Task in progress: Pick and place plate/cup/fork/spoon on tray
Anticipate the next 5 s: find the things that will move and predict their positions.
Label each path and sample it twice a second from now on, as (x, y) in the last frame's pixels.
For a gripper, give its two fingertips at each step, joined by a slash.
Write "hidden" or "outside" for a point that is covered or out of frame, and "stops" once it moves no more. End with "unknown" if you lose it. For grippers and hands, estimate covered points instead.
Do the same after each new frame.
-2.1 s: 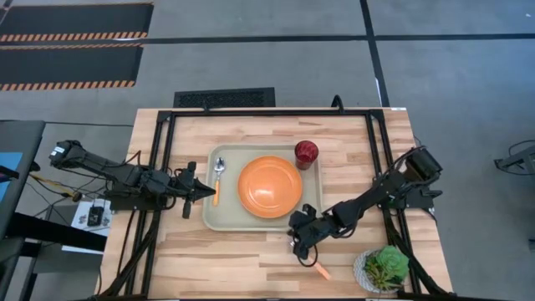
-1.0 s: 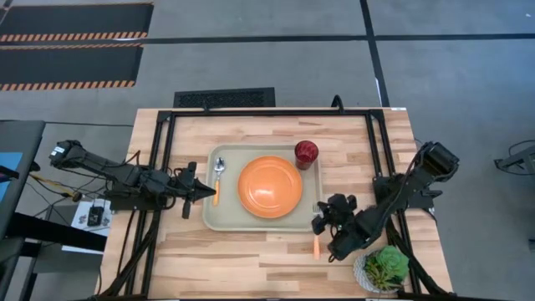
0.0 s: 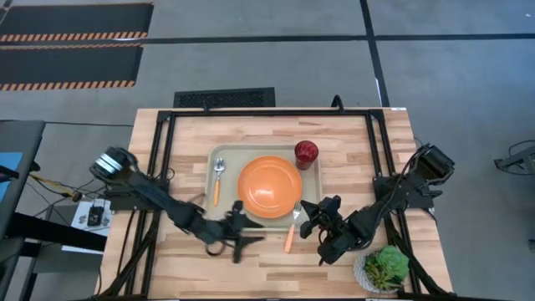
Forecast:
fork with orange handle: (293, 227) (292, 226) (290, 226) (287, 224) (283, 223) (278, 223) (271, 221) (262, 218) (242, 192) (228, 174) (225, 173)
robot's left gripper: (264, 228)/(264, 237) (285, 224)/(292, 239) (287, 213)/(295, 226) (287, 216)/(292, 224) (287, 218)/(288, 220) (283, 217)/(284, 219) (273, 214)/(274, 216) (262, 213)/(263, 215) (231, 193)/(233, 194) (231, 172)/(233, 173) (229, 175)/(231, 175)
robot's right gripper: (300, 201)/(300, 201) (300, 200)/(300, 200) (301, 202)/(301, 202) (300, 202)/(300, 202) (301, 203)/(301, 203) (300, 204)/(302, 202) (291, 210)/(297, 203) (302, 204)/(302, 203) (308, 193)/(308, 193) (306, 190)/(306, 190) (305, 190)/(305, 190)

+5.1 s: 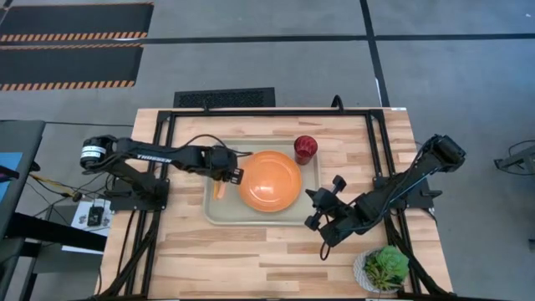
robot's left gripper: (229, 175)/(230, 175) (228, 175)/(229, 175) (230, 174)/(232, 174) (228, 174)/(230, 174) (229, 175)/(231, 175) (225, 176)/(231, 177) (228, 168)/(232, 170) (238, 157)/(238, 157) (240, 158)/(240, 158) (239, 156)/(239, 156) (238, 148)/(238, 148)

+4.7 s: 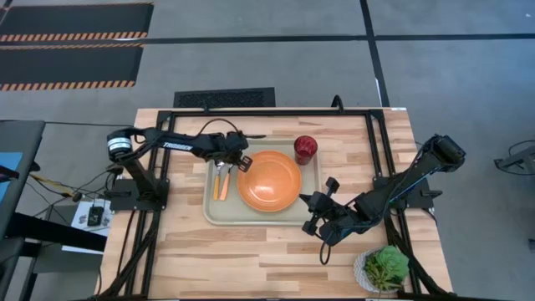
robot's left gripper: (239, 155)/(239, 155) (236, 156)/(237, 156) (227, 207)/(227, 208) (228, 217)/(228, 218) (229, 223)/(229, 223) (227, 224)/(228, 224) (227, 228)/(227, 228) (232, 223)/(232, 223) (222, 189)/(222, 189) (208, 174)/(208, 174) (209, 174)/(209, 174)
robot's right gripper: (299, 195)/(299, 195) (307, 203)/(307, 203) (302, 212)/(302, 211) (303, 215)/(303, 215) (305, 221)/(305, 220) (307, 228)/(307, 227) (308, 229)/(308, 228) (303, 221)/(303, 221) (306, 186)/(306, 186) (322, 174)/(322, 174) (333, 165)/(333, 165)

